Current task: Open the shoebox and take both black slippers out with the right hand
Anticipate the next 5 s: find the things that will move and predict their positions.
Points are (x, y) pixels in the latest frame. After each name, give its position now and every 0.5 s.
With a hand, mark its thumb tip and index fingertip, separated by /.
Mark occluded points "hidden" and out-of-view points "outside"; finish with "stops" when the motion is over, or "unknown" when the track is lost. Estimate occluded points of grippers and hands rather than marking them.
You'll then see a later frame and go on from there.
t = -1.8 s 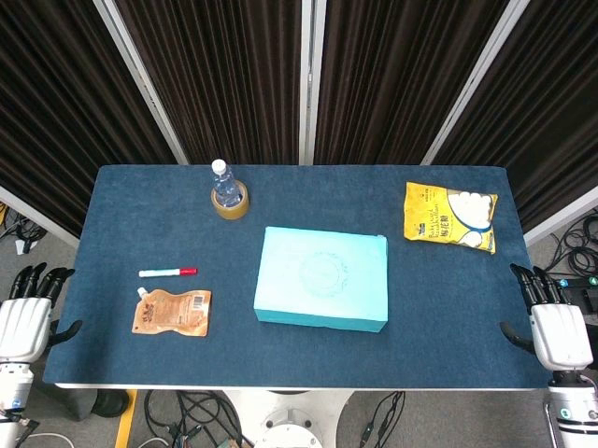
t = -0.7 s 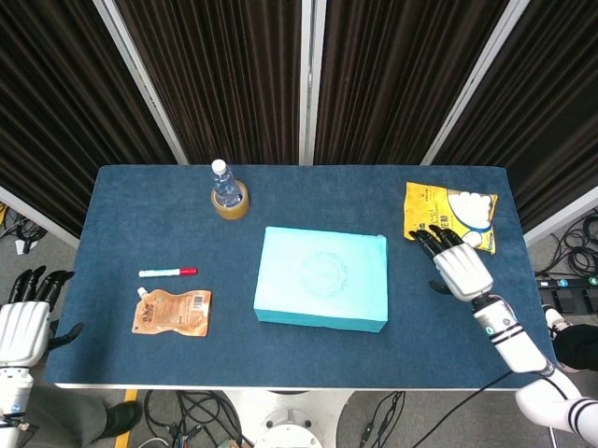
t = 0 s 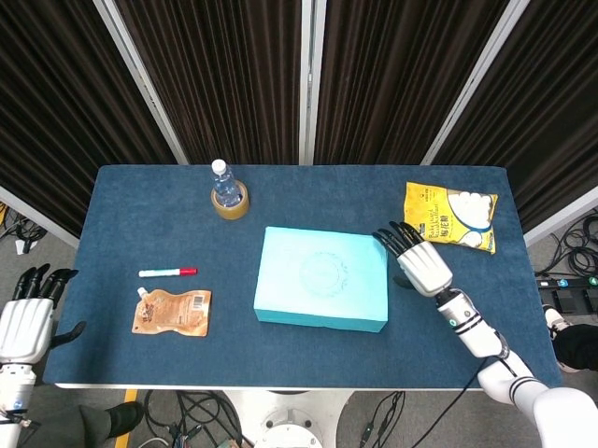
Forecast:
turquoise shoebox: (321, 278) (319, 279) (317, 279) (319, 274) (327, 260) (329, 245) (329, 237) (326, 240) stops
black slipper: hidden hidden hidden hidden (330, 273) (330, 273) (329, 270) (329, 266) (329, 266) (329, 266) (328, 260)
right robot hand: (394, 279)/(373, 234) (390, 281)/(369, 245) (387, 283)/(366, 252) (395, 280)/(376, 248) (399, 262)/(395, 236) (387, 243)/(400, 223) (387, 245)/(404, 217) (397, 270)/(396, 223) (385, 291)/(368, 236) (362, 299)/(339, 245) (352, 284)/(337, 246)

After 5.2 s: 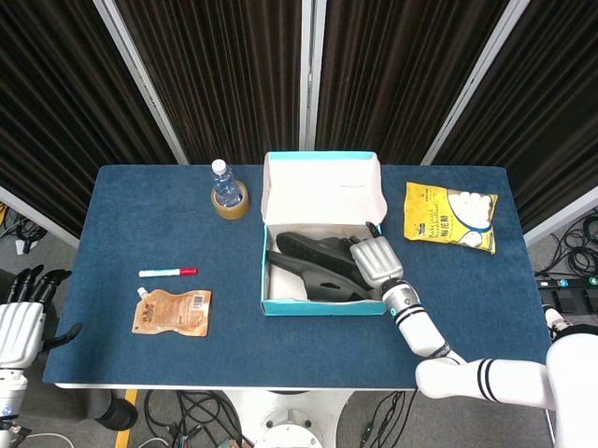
black slipper: (328, 257) (331, 253) (376, 240) (443, 227) (437, 224) (420, 268) (411, 275) stops
right robot hand: (349, 276)/(338, 243) (348, 262)/(336, 234) (372, 250)/(357, 219) (452, 237)/(446, 202) (436, 231)/(426, 200) (407, 279)/(391, 248) (404, 296)/(380, 258) (395, 297)/(367, 259) (381, 302)/(351, 261) (346, 303)/(328, 243) (327, 303)/(304, 252)

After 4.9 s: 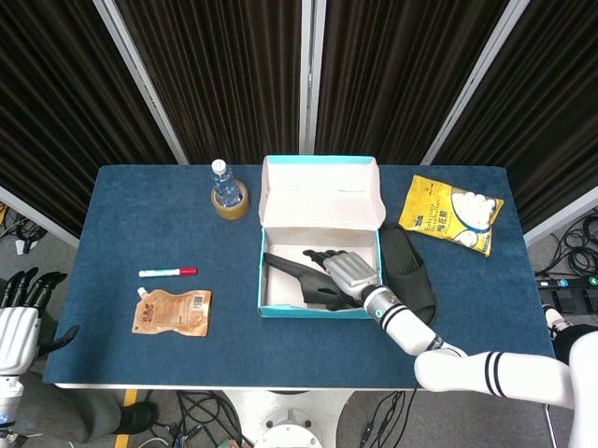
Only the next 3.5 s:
black slipper: (316, 284) (313, 268) (314, 254) (305, 273) (299, 319) (294, 337) (300, 319) (300, 319)
right robot hand: (328, 307)/(304, 253) (322, 289)/(307, 247) (326, 275)/(312, 238) (323, 295)/(306, 256) (318, 333)/(299, 301) (322, 346)/(292, 315) (329, 342)/(288, 302) (382, 304)/(356, 259)

